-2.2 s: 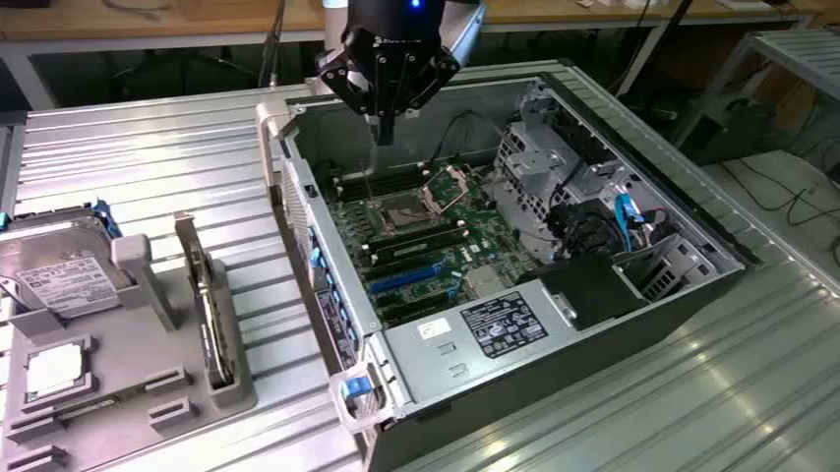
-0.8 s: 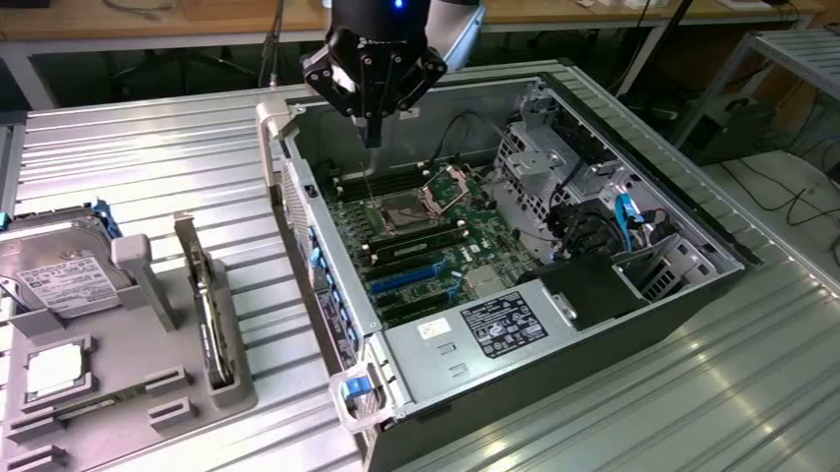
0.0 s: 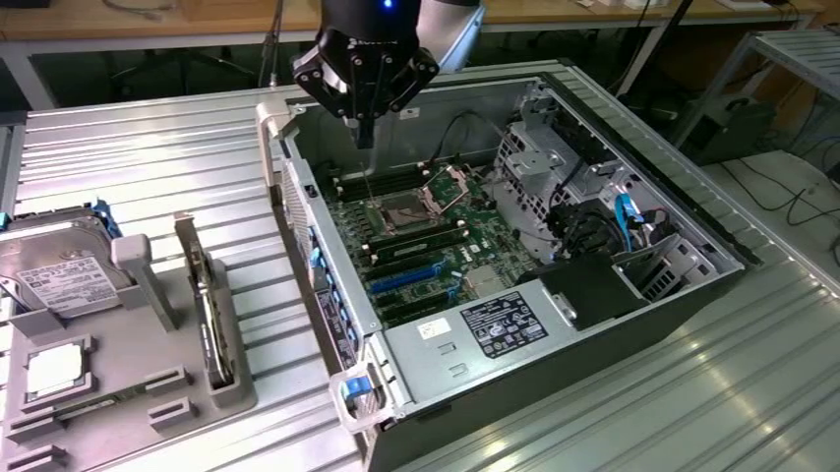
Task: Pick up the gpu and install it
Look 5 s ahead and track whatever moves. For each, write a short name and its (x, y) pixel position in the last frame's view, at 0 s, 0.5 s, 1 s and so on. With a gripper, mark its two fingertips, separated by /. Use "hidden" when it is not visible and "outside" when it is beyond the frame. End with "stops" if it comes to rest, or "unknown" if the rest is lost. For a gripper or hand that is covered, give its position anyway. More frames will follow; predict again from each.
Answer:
gripper: (364, 141)/(363, 142) (361, 142)/(360, 142) (357, 143)/(356, 143) (353, 143)/(352, 143) (348, 144)/(348, 144) (344, 145)/(344, 145) (338, 146)/(337, 146) (333, 147)/(333, 147) (330, 148)/(329, 148) (325, 149)/(325, 149) (322, 152)/(321, 152)

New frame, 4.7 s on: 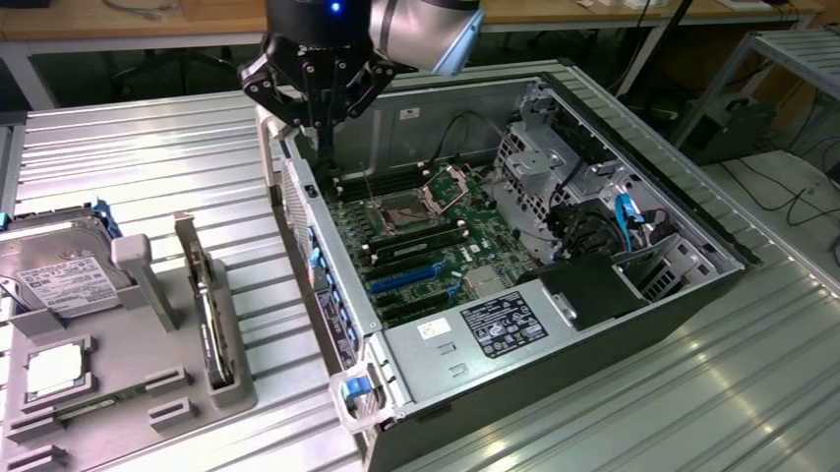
gripper: (324, 150)/(323, 150) (320, 153)/(319, 154) (315, 159)/(314, 159) (312, 164)/(312, 165) (306, 168)/(305, 168) (294, 171)/(293, 171) (285, 177)/(284, 177) (273, 183)/(273, 183) (262, 189)/(261, 189) (250, 192)/(249, 192) (236, 194)/(235, 194)

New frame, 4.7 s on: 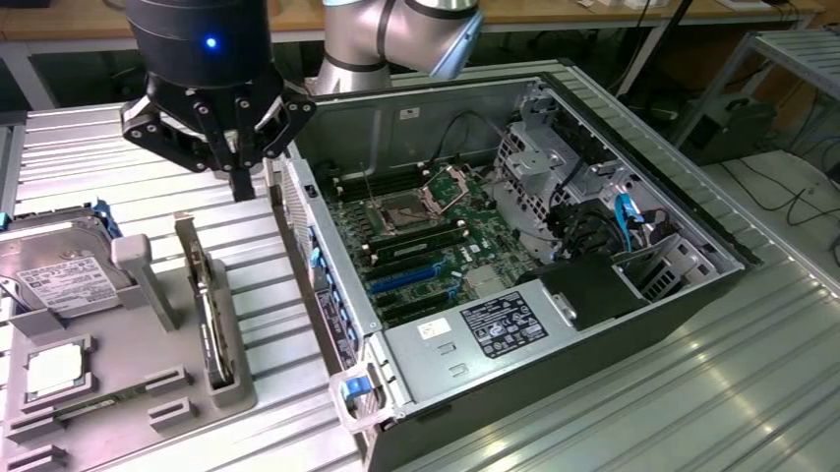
gripper: (244, 193)/(243, 193) (230, 195)/(229, 196) (220, 198)/(219, 198) (208, 200)/(207, 200) (198, 203)/(197, 203) (188, 207)/(188, 207) (177, 209)/(177, 209) (167, 211)/(166, 212) (159, 213)/(158, 213) stops

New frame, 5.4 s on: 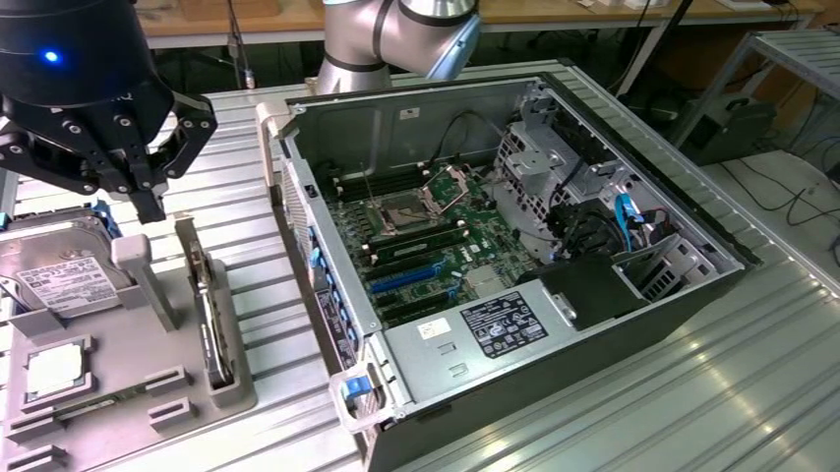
gripper: (155, 214)/(155, 214) (158, 213)/(152, 215) (175, 209)/(134, 218) (188, 204)/(118, 219) (192, 204)/(113, 221) (193, 207)/(114, 224) (194, 211)/(116, 228) (196, 215)/(118, 231) (197, 219)/(121, 235) (200, 224)/(124, 240) (202, 225)/(127, 242)

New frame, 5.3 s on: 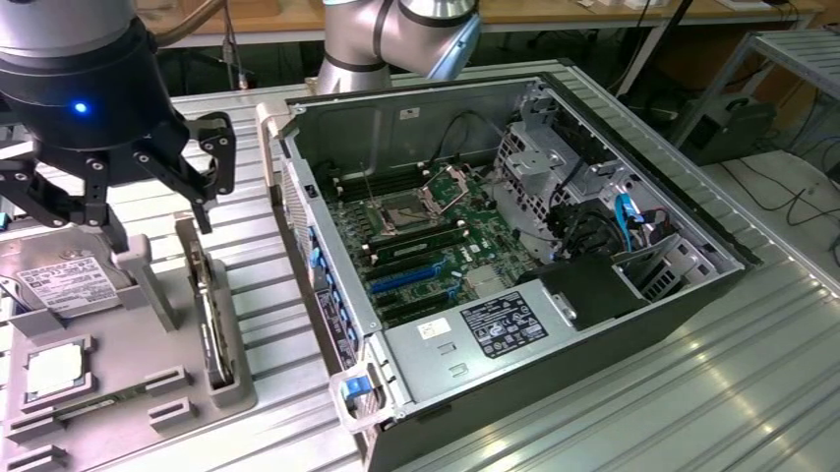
gripper: (203, 226)/(128, 243) (201, 227)/(134, 243) (197, 232)/(143, 244) (200, 240)/(147, 253) (204, 247)/(150, 261) (206, 252)/(153, 266) (208, 257)/(154, 271) (209, 261)/(156, 276) (210, 268)/(157, 283) (213, 275)/(161, 290) (216, 280)/(165, 295)

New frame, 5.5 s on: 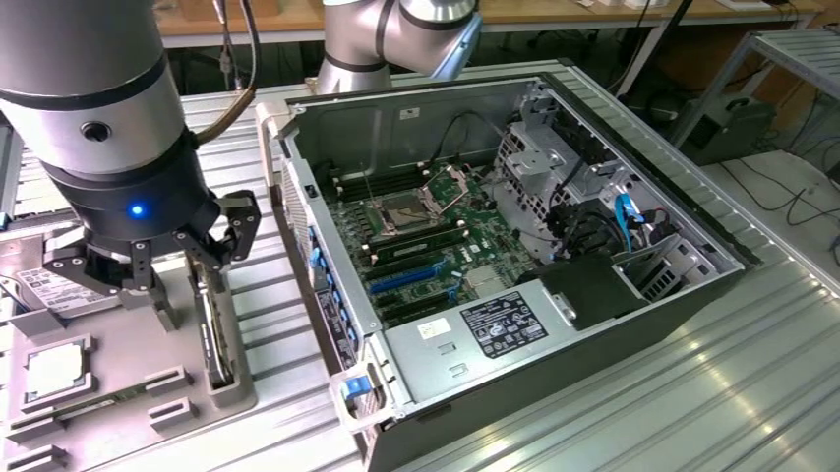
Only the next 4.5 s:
gripper: (218, 284)/(168, 299) (219, 284)/(170, 298) (221, 286)/(173, 300) (224, 289)/(177, 303) (224, 290)/(178, 304) (225, 292)/(179, 306) (225, 295)/(179, 308) (225, 297)/(179, 311) (226, 301)/(180, 315) (227, 305)/(182, 319)

